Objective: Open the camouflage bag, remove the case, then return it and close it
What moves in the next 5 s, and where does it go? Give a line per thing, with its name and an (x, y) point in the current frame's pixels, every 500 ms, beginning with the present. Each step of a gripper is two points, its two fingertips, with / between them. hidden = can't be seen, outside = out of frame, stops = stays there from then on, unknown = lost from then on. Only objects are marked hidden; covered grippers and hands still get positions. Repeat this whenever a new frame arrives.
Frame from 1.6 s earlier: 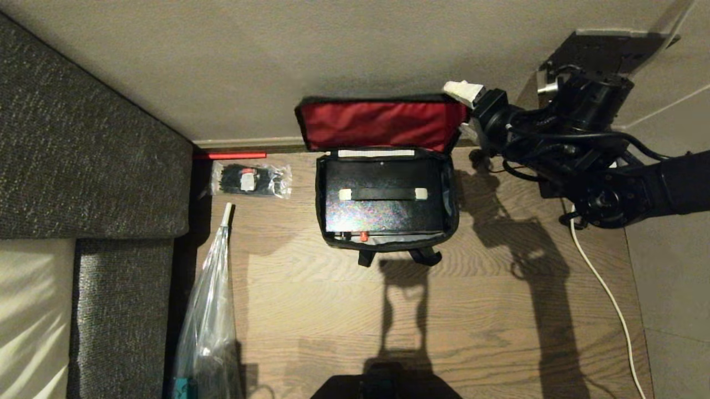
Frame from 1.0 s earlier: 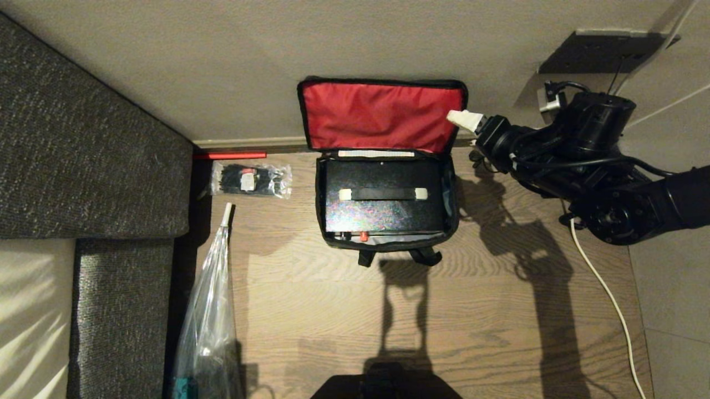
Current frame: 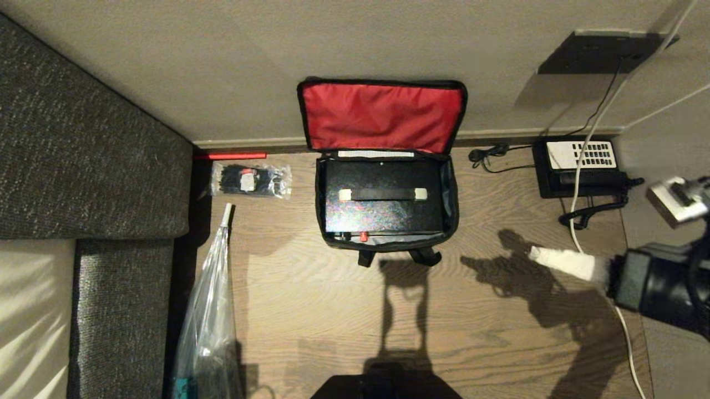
camouflage bag with red-lined lid: (385, 167) (385, 167) (385, 167) (385, 167) (385, 167) (385, 167) (385, 168) (385, 170) (384, 176) (383, 182) (383, 184)
robot's right gripper: (527, 255)/(527, 255) (651, 372)/(651, 371) outside outside outside outside outside outside outside outside outside

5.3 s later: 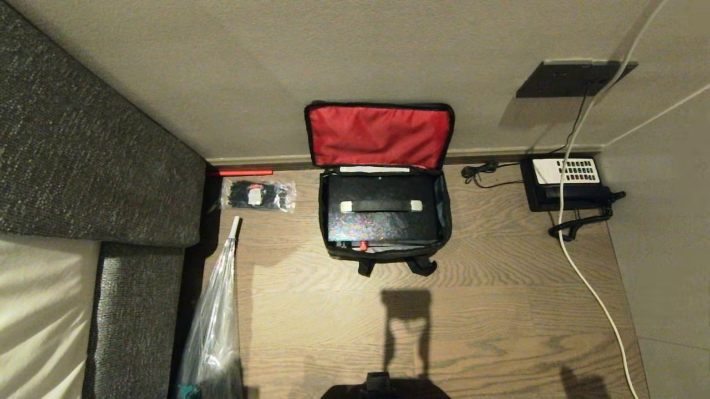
robot's right gripper: outside outside (531, 192)/(532, 191) (430, 236)/(451, 220) (397, 236)/(429, 207) (405, 242)/(423, 203) (392, 215)/(405, 176) (395, 218)/(402, 181) (395, 223)/(405, 187) (387, 221)/(400, 187) (386, 217)/(397, 183)

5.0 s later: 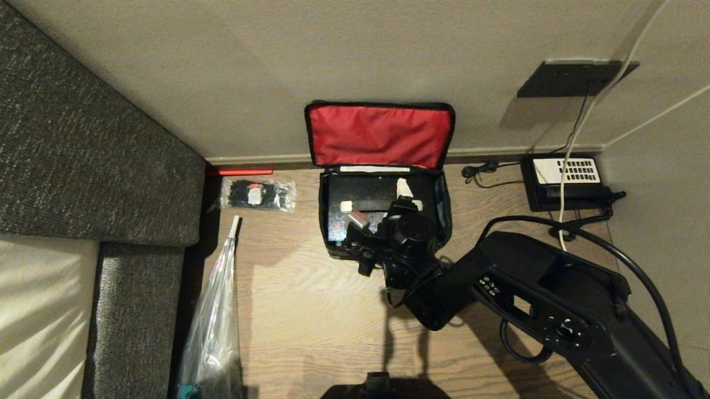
robot's right gripper: (386, 217)/(397, 183) (395, 210)/(405, 170) (397, 209)/(408, 169) (397, 209)/(408, 169) (397, 209)/(408, 169) (397, 209)/(408, 169) (397, 208)/(408, 168) (397, 208)/(409, 168) (397, 211)/(407, 171) (390, 211)/(396, 174) (383, 217)/(388, 181)

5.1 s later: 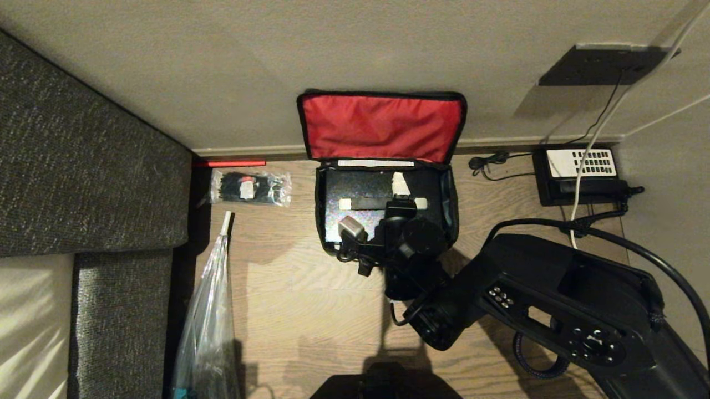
camouflage bag with red-lined lid: (385, 177) (384, 175) (384, 174) (384, 174) (384, 174) (383, 173) (382, 171) (380, 166) stops
black case with handle: (384, 208) (384, 207) (384, 205) (384, 205) (384, 205) (384, 204) (384, 202) (384, 196) stops
robot's right gripper: (383, 217)/(387, 182) (383, 211)/(389, 174) (388, 200)/(395, 161) (388, 204)/(394, 165) (387, 214)/(392, 176) (385, 210)/(391, 174) (389, 199)/(395, 165) (389, 194)/(397, 162) (391, 195)/(400, 162) (393, 183)/(404, 150) (396, 180)/(407, 147)

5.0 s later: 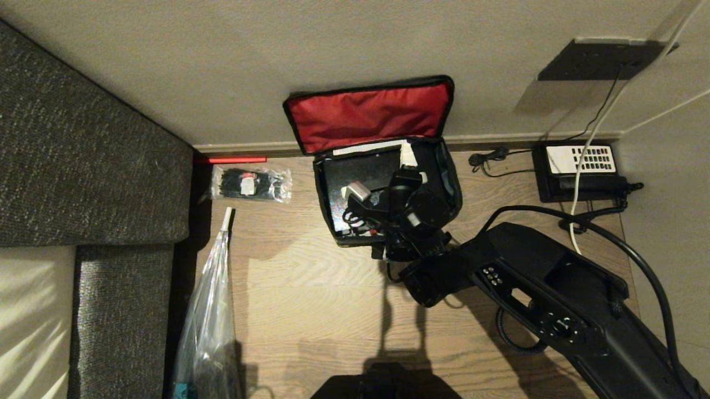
camouflage bag with red-lined lid: (379, 163) (379, 163) (386, 166) (392, 169) (396, 172) (394, 170) (386, 167) (377, 167) (376, 169) (373, 175) (372, 178)
black case with handle: (385, 191) (385, 191) (388, 195) (391, 200) (391, 204) (389, 198) (382, 192) (375, 190) (374, 192) (371, 204) (364, 209)
robot's right gripper: (396, 180)/(407, 147) (395, 179)/(402, 158) (398, 172)/(399, 169) (405, 179)/(406, 177) (392, 186)/(393, 183) (395, 173)/(396, 171) (383, 167)/(384, 164) (376, 161)/(378, 158) (375, 165)/(377, 162) (373, 185)/(375, 183) (366, 191)/(369, 188)

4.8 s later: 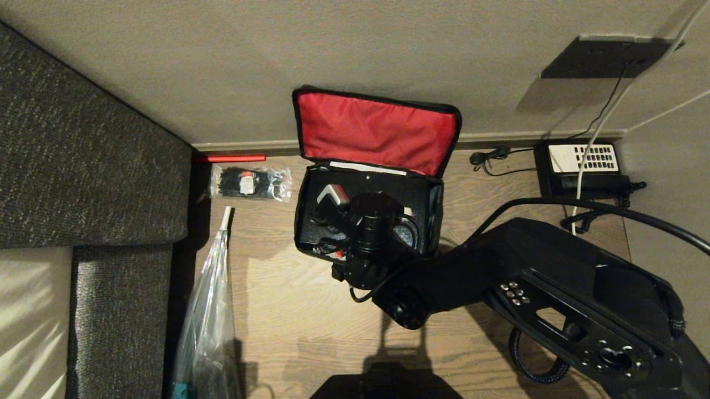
black case with handle: (366, 212) (362, 204) (356, 194) (364, 187) (377, 186) (399, 187) (422, 189) (465, 186) (518, 186) (565, 190) (584, 195)
robot's right gripper: (367, 194)/(370, 192) (362, 183)/(365, 180) (357, 170)/(360, 166) (367, 163)/(370, 159) (381, 160)/(384, 156) (404, 160)/(408, 155) (436, 159)/(440, 154) (486, 155)/(491, 151) (540, 161)/(545, 157) (594, 164)/(600, 160) (618, 169)/(624, 165)

